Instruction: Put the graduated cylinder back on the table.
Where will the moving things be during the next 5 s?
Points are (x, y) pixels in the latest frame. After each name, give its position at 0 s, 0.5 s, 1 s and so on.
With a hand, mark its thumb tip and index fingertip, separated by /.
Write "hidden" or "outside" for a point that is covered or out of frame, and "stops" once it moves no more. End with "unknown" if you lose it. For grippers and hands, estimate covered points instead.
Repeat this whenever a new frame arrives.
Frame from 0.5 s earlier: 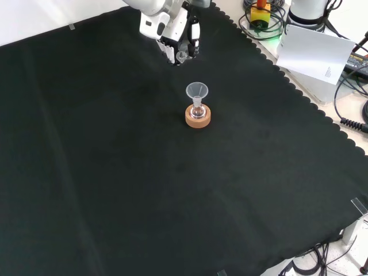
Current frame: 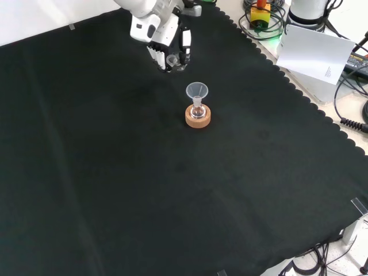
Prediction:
clear glass graduated cylinder: (175, 61) (164, 66) (153, 71) (142, 75) (137, 80) (133, 82) (131, 85) (132, 87) stops
white five-fingered robot hand: (185, 64)/(167, 70) (174, 69)/(156, 74) (163, 74)/(144, 78) (152, 79)/(133, 82) (147, 85)/(127, 85) (143, 87)/(124, 87) (141, 91)/(121, 89) (141, 93)/(122, 90) (143, 93)/(123, 91) (144, 93)/(124, 92) (142, 90)/(119, 93)

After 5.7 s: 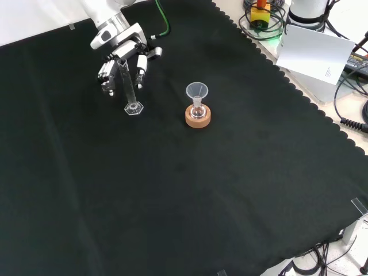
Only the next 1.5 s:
white five-fingered robot hand: (140, 87)/(112, 94) (140, 77)/(108, 82) (143, 58)/(108, 60) (146, 36)/(109, 34)

